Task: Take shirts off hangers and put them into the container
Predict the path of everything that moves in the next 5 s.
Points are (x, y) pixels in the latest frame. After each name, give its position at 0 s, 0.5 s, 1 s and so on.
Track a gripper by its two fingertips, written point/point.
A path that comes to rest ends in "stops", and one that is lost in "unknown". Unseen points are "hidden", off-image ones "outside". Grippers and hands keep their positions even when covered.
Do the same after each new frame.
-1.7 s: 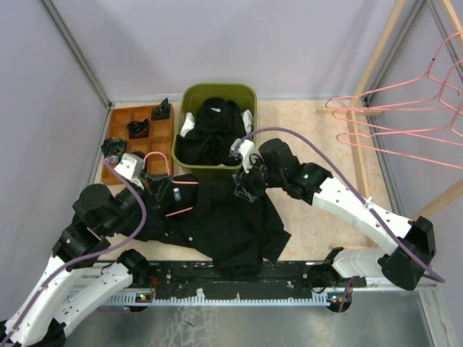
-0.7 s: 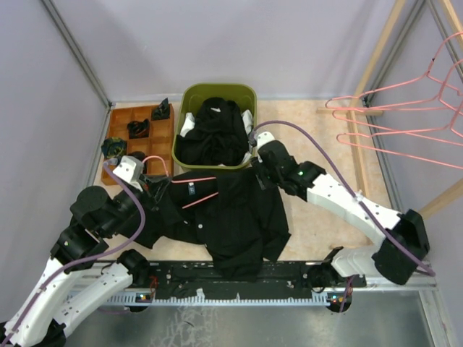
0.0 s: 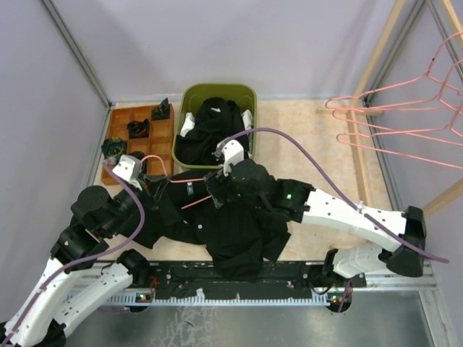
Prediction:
pink wire hanger: (175, 191) (180, 194) (181, 195) (182, 196) (185, 198) (187, 199) (191, 196) (197, 175) (219, 116) (258, 66) (299, 41)
robot's left gripper: (169, 176)/(169, 176) (171, 180)/(171, 180) (175, 182)/(175, 182) (175, 182)/(175, 182) (182, 186)/(182, 186) (182, 187)/(182, 187) (163, 175)/(175, 185) (142, 170)/(162, 183) (141, 168)/(161, 179) (160, 171)/(184, 180) (156, 173)/(180, 182)
robot's right gripper: (208, 188)/(230, 173) (236, 167)/(240, 165) (253, 164)/(261, 160) (233, 183)/(252, 168) (236, 211)/(246, 186) (245, 207)/(246, 204) (245, 205)/(246, 205) (253, 194)/(254, 193) (268, 166)/(269, 165) (286, 119)/(287, 119) (278, 102)/(279, 102)

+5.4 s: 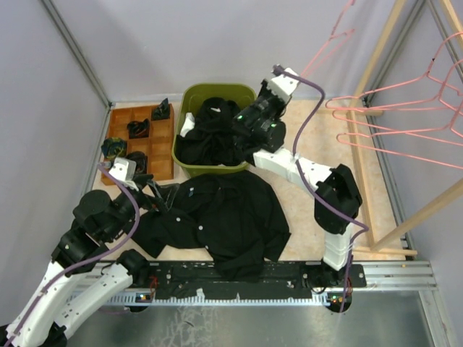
pink wire hanger: (331, 41) (355, 35) (380, 29) (400, 26) (399, 34) (407, 54) (405, 54) stops
robot's left gripper: (154, 175)/(178, 183) (153, 175)/(177, 183) (154, 175)/(177, 183) (154, 175)/(178, 183) (154, 175)/(178, 183) (155, 175)/(178, 183) (155, 175)/(179, 183) (154, 175)/(178, 183) (153, 176)/(177, 182) (157, 181)/(181, 183) (163, 186)/(187, 183)
robot's right gripper: (289, 91)/(290, 92) (317, 68)/(318, 69) (333, 61)/(334, 62) (347, 56)/(347, 57) (342, 67)/(343, 68) (343, 57)/(354, 77) (323, 57)/(340, 82) (252, 61)/(290, 64) (210, 172)/(225, 141) (216, 212)/(233, 197) (204, 224)/(224, 207)

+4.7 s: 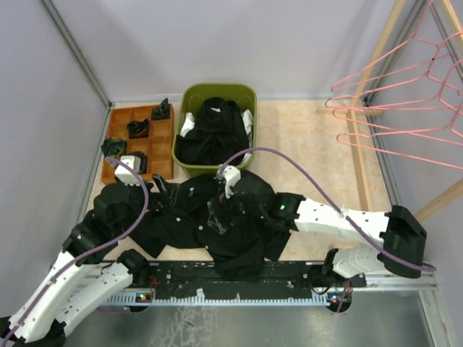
black button-up shirt: (215, 220) (215, 220) (216, 219) (217, 216) (219, 213) (215, 171) (213, 112) (221, 142) stops
robot's left gripper: (154, 184)/(178, 184) (159, 186)/(182, 180) (133, 179)/(156, 169) (124, 182)/(148, 171) (128, 185)/(151, 175) (131, 186)/(154, 177) (133, 189)/(156, 180) (137, 193)/(159, 184) stops
robot's right gripper: (209, 222)/(228, 205) (201, 223)/(222, 205) (189, 227)/(208, 209) (208, 225)/(209, 225) (216, 179)/(217, 178) (213, 116)/(214, 115) (211, 46)/(212, 46) (228, 130)/(229, 129) (216, 119)/(235, 109) (171, 122)/(190, 105) (179, 132)/(184, 128)

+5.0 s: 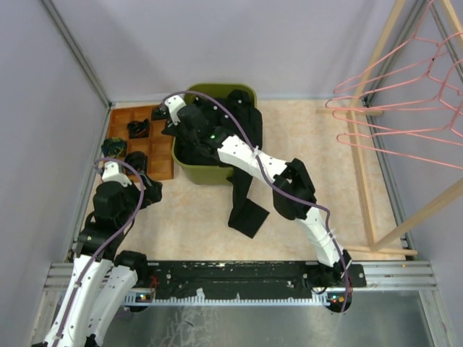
black button-up shirt: (224, 142) (226, 142) (226, 142) (226, 142) (226, 142) (226, 143) (226, 143) (226, 143) (225, 141) (221, 132) (219, 129)
robot's right gripper: (181, 132)/(185, 129) (202, 129)/(203, 129) (204, 137)/(220, 129) (245, 172)/(266, 159) (239, 231)/(258, 217) (247, 221)/(247, 220) (241, 181)/(246, 177) (233, 217)/(255, 210) (232, 216)/(241, 213) (237, 163)/(238, 162) (200, 111)/(201, 110)

